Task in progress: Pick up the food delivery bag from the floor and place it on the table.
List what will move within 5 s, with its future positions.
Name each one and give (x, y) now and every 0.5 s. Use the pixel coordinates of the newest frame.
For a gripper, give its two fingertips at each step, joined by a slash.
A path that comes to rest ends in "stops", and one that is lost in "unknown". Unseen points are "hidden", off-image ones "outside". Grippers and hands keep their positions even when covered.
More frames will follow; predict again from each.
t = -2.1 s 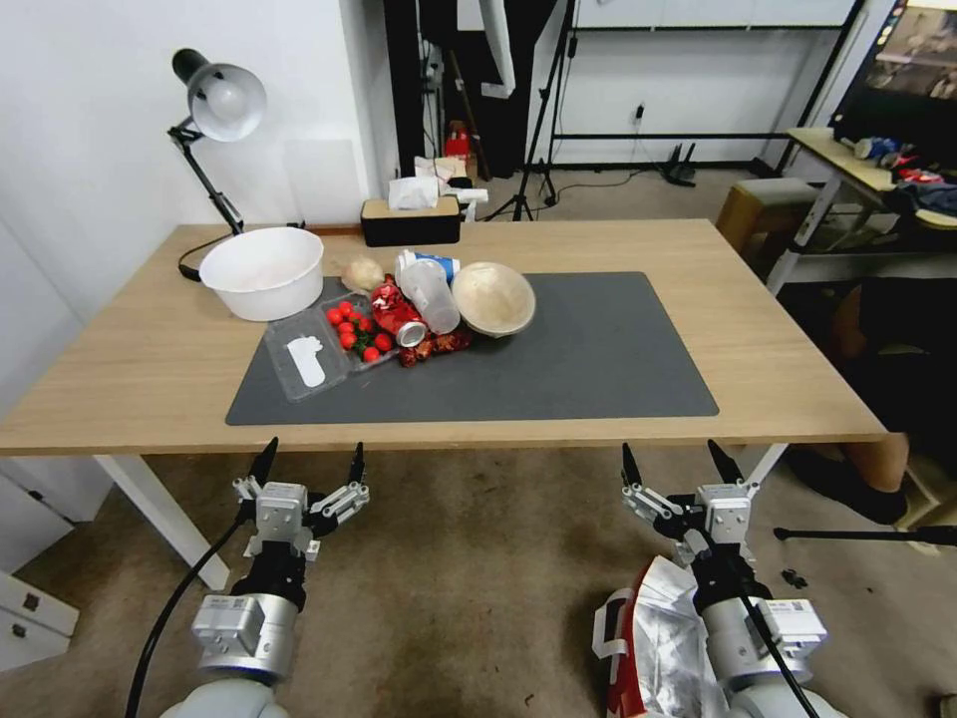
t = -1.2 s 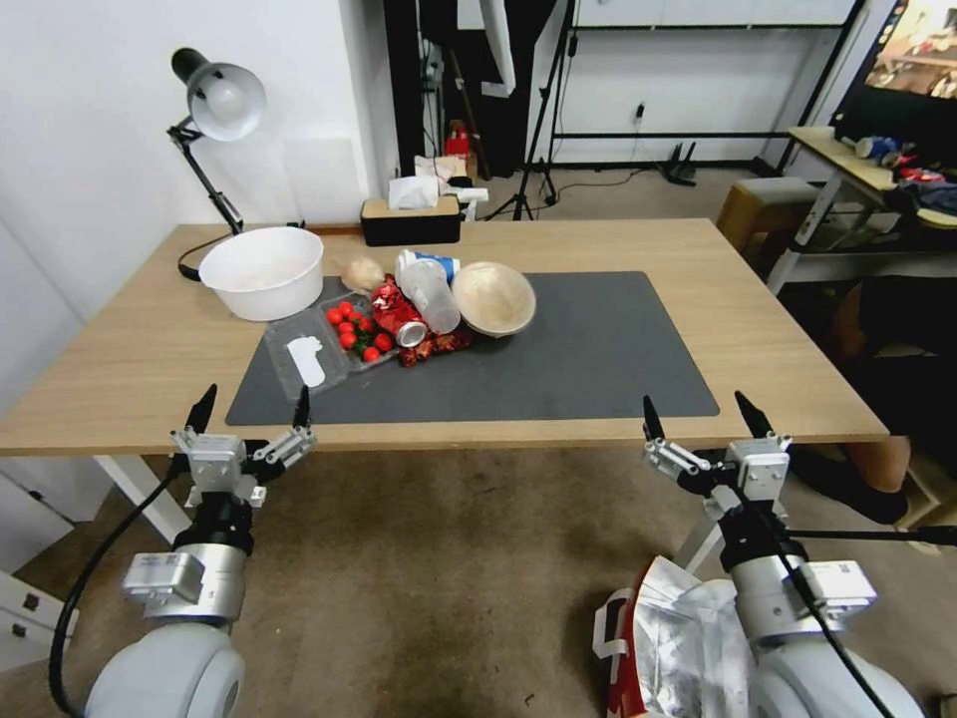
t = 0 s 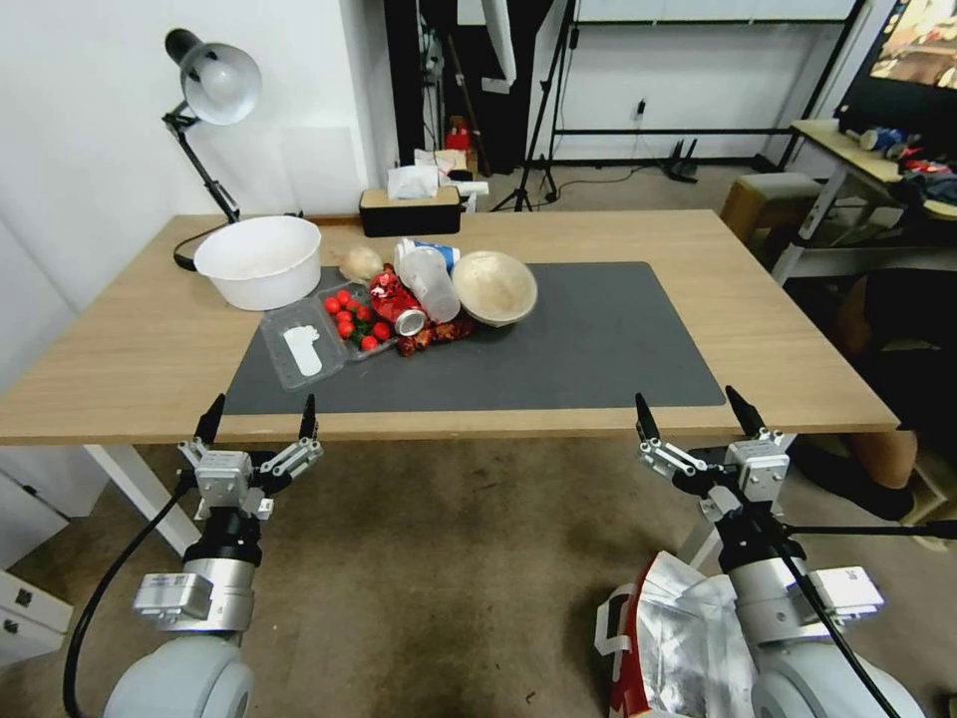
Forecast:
red and white food delivery bag: (683, 649) (688, 646) (692, 644) (697, 642) (701, 639) (706, 637) (710, 633) (715, 630) (720, 627) (725, 624) (730, 621)
robot's left gripper: (227, 395)/(313, 396) (237, 401)/(323, 404) (236, 405)/(323, 408) (238, 408)/(325, 411) (242, 408)/(327, 412) (246, 410)/(331, 414) (252, 413)/(337, 417) stops

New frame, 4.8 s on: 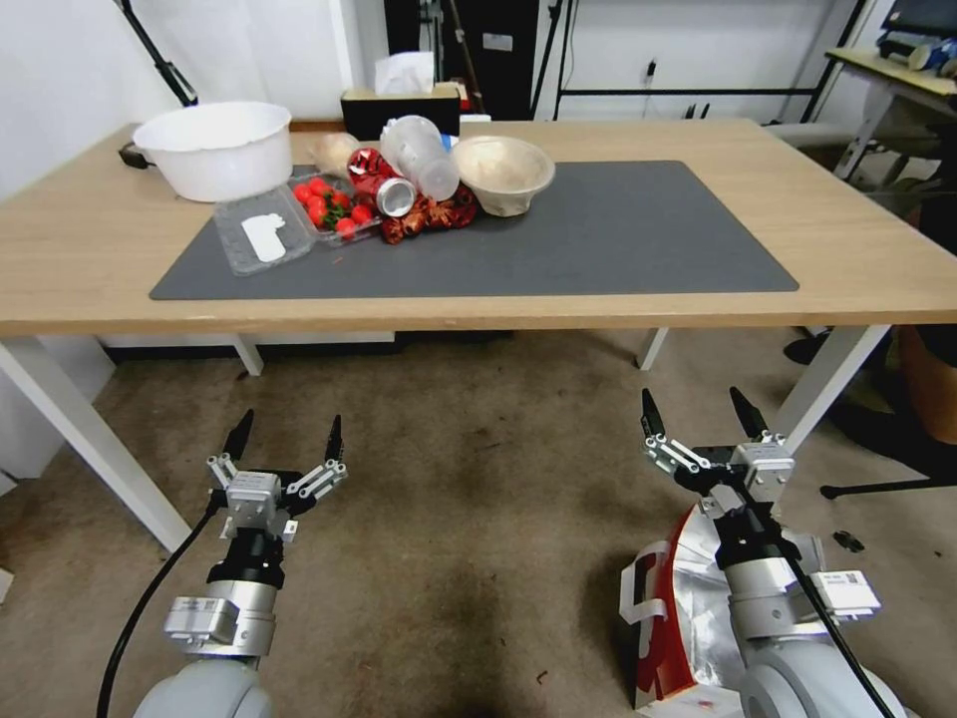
red and white food delivery bag: (728, 622) (733, 619) (738, 616) (744, 613) (750, 610) (757, 607) (765, 603) stops
robot's right gripper: (732, 390)/(648, 392) (732, 390)/(648, 391) (733, 392)/(649, 393) (734, 393)/(650, 393) (736, 393)/(651, 393) (736, 393)/(653, 393) (737, 394)/(654, 393) (737, 394)/(654, 393) (765, 400)/(677, 402) (868, 434)/(769, 434) (927, 470)/(824, 465)

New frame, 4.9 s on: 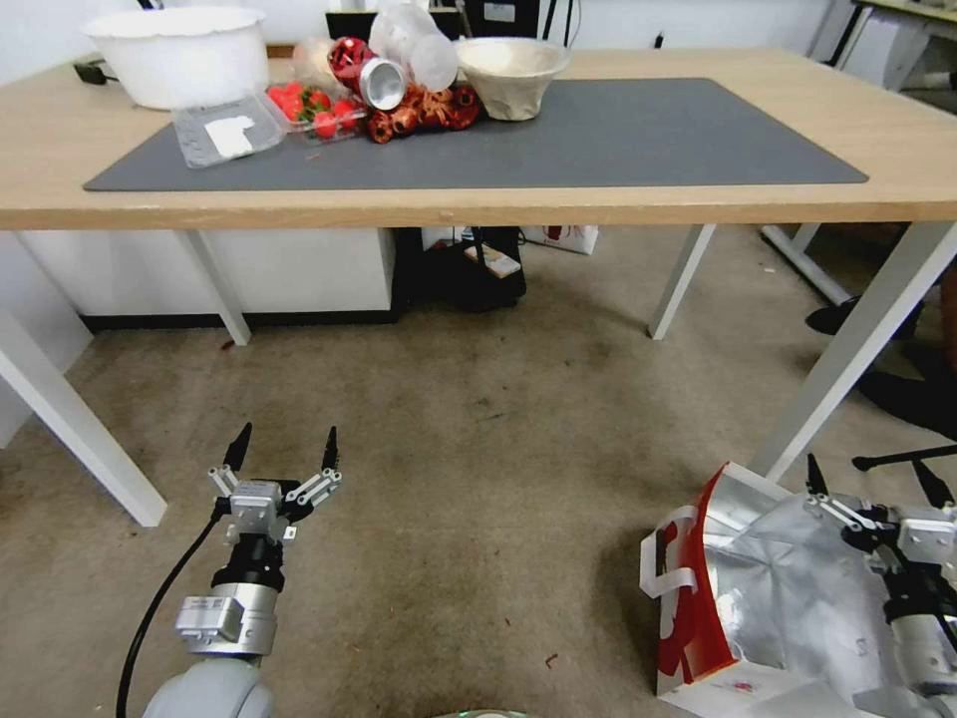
red and white food delivery bag: (767, 603) (767, 603) (767, 603) (767, 603) (766, 602) (765, 602) (752, 595) (726, 577) (701, 567) (678, 564) (655, 562)
robot's right gripper: (918, 463)/(816, 458) (949, 511)/(848, 502) (941, 534)/(847, 523) (912, 532)/(839, 522) (877, 527)/(852, 524) (865, 528)/(864, 528) (844, 514)/(844, 514) (811, 466)/(810, 466) (761, 418)/(761, 418) (737, 398)/(737, 398) (725, 402)/(725, 403)

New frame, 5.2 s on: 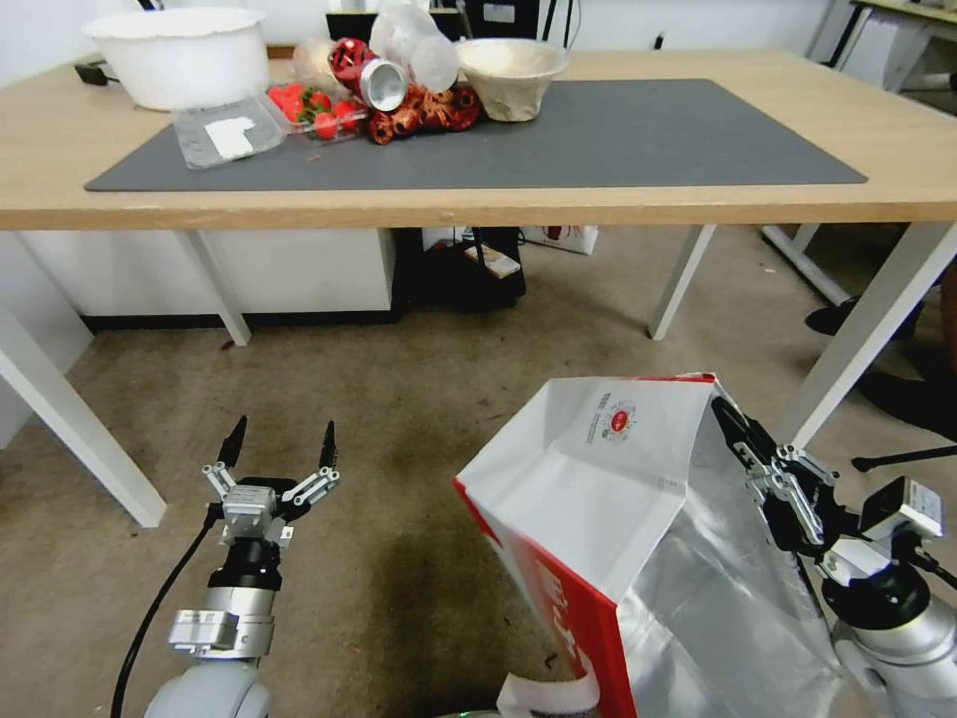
red and white food delivery bag: (646, 561) (647, 573) (648, 586) (649, 596) (647, 601) (645, 606) stops
robot's right gripper: (721, 406)/(721, 407) (728, 423)/(728, 424) (734, 436)/(734, 436) (740, 455)/(740, 455) (743, 460)/(743, 461) (743, 462)/(743, 463) (738, 468)/(738, 468) (737, 471)/(737, 471) (745, 470)/(745, 471) stops

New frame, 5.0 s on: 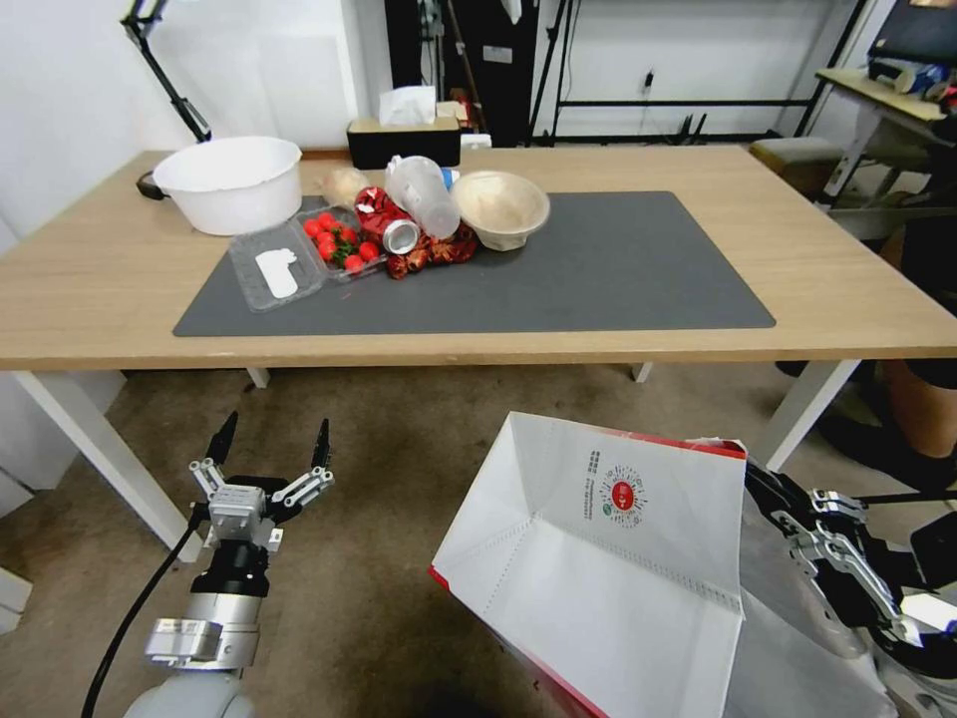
red and white food delivery bag: (646, 610) (647, 612) (645, 613) (641, 614) (637, 615) (639, 610) (641, 610) (641, 610) (636, 568) (657, 462) (691, 374)
robot's right gripper: (747, 470)/(747, 471) (746, 472)/(747, 473) (750, 473)/(750, 474) (743, 475)/(743, 476) (739, 475)/(739, 475) (739, 474)/(739, 474) (743, 474)/(743, 475) (746, 471)/(746, 472) (777, 416)/(777, 417) (811, 264)/(811, 265) (862, 157)/(862, 157)

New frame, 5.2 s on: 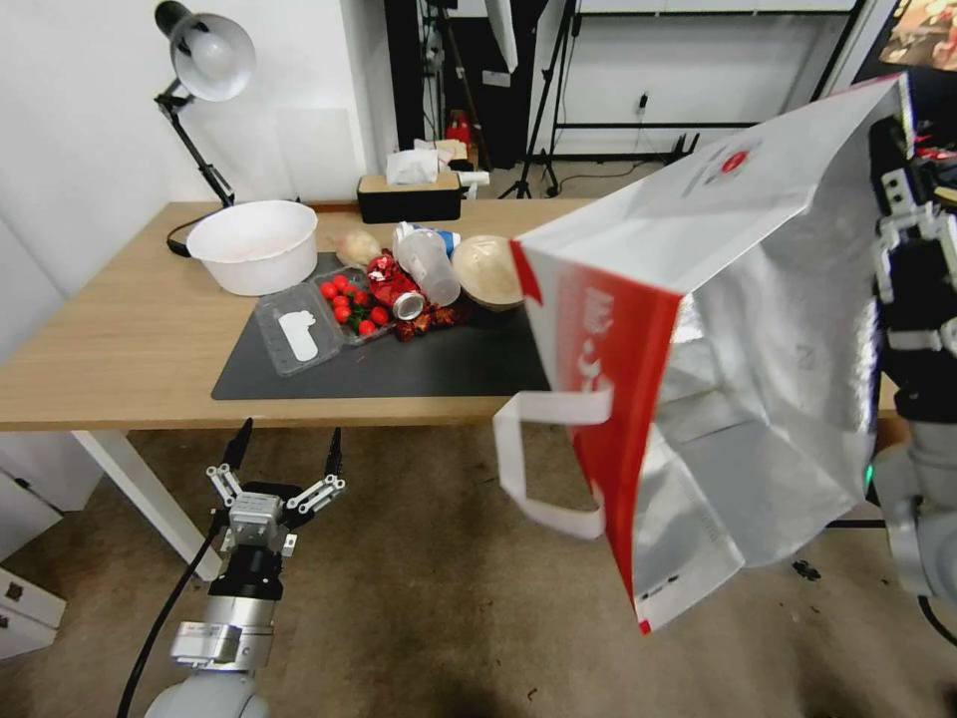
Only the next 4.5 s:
red and white food delivery bag: (707, 344) (716, 314) (724, 284) (726, 274) (729, 264) (730, 249) (730, 233) (703, 242) stops
robot's right gripper: (882, 136)/(882, 136) (920, 80)/(920, 80) (899, 98)/(899, 98) (911, 119)/(911, 119) (907, 125)/(906, 125) (910, 128)/(910, 128) (923, 129)/(902, 105) (933, 134)/(888, 94) (927, 127)/(879, 88) (943, 104)/(883, 80)

